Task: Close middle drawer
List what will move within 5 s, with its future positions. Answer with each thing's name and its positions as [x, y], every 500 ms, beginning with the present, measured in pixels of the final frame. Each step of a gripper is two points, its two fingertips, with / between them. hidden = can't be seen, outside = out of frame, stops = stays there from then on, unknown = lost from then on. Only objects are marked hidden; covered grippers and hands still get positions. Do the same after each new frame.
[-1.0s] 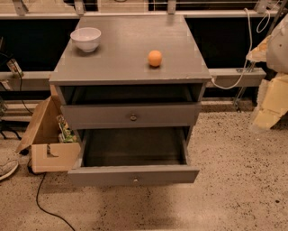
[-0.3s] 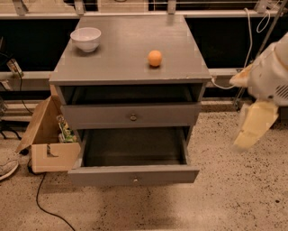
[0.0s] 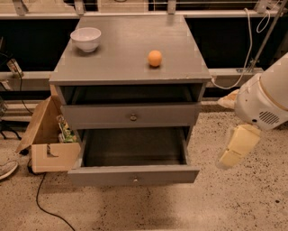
gripper with yellow fingers: [218, 102]/[221, 166] [214, 108]/[215, 171] [201, 126]/[197, 183] [191, 138]/[188, 189] [182, 151]/[178, 195] [180, 154]/[177, 198] [180, 160]/[178, 201] [177, 173]/[176, 193] [174, 181]/[176, 185] [174, 182]/[176, 186] [174, 184]/[177, 187]

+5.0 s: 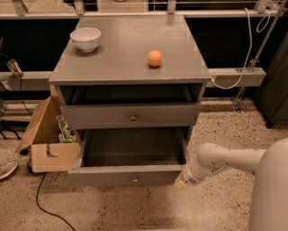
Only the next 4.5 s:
grey drawer with round knob: [134, 155] [134, 154] [134, 152] [134, 149] [134, 147] [134, 145] [134, 143] [134, 138] [134, 133] [134, 131]
gripper with yellow fingers: [174, 184]/[177, 187] [174, 182]/[177, 185] [173, 179]/[176, 182] [172, 173]/[173, 176] [170, 169]/[172, 172] [169, 166]/[170, 169] [167, 162]/[169, 166] [168, 155]/[169, 159] [168, 148]/[170, 152] [170, 147]/[171, 150]

